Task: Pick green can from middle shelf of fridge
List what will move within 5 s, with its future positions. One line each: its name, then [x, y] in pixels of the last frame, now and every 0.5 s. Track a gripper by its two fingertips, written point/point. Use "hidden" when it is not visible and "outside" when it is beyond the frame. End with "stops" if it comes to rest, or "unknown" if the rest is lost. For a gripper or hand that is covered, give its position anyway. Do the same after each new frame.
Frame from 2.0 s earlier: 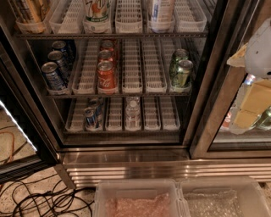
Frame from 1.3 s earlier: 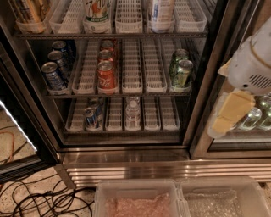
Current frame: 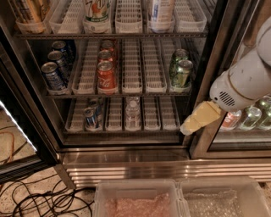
gripper: [184, 131]/[215, 90] [175, 120]/[213, 86] [169, 114]/[210, 84] [166, 112]/[208, 83] [163, 110]/[206, 83] [164, 107]/[205, 82] [164, 104]/[205, 81] [164, 101]/[204, 79] [167, 98]/[206, 77] [169, 94]/[207, 75] [171, 91]/[208, 72]

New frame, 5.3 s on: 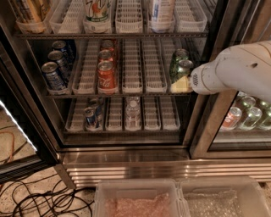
gripper: [172, 89]/[209, 71] [174, 88]/[210, 70] [168, 90]/[205, 71] [159, 93]/[197, 72] [151, 96]/[190, 74] [151, 98]/[190, 75] [158, 96]/[196, 76] [167, 93]/[204, 75] [169, 87]/[205, 71] [170, 83]/[206, 68] [170, 82]/[205, 67]

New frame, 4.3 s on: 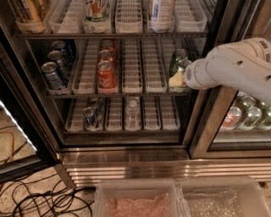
gripper: [170, 83]/[206, 68] [170, 82]/[205, 67] [170, 81]/[204, 67] [169, 81]/[204, 67] [169, 80]/[203, 67] [168, 78]/[202, 65] [168, 76]/[200, 64] [167, 75]/[200, 64] [165, 74]/[199, 64] stops

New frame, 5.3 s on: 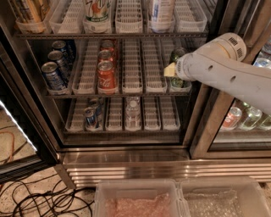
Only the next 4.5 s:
green soda can: [180, 74] [181, 74] [181, 74] [181, 74] [181, 73] [183, 75] [183, 78] [178, 88] [175, 100] [165, 122]
gripper: [166, 72]/[197, 64] [167, 72]/[195, 66] [169, 72]/[194, 68] [171, 72]/[192, 70] [171, 72]/[192, 71] [174, 72]/[194, 73] [174, 74]/[194, 76] [171, 81]/[191, 86] [169, 93]/[189, 99] [159, 111]/[178, 122]

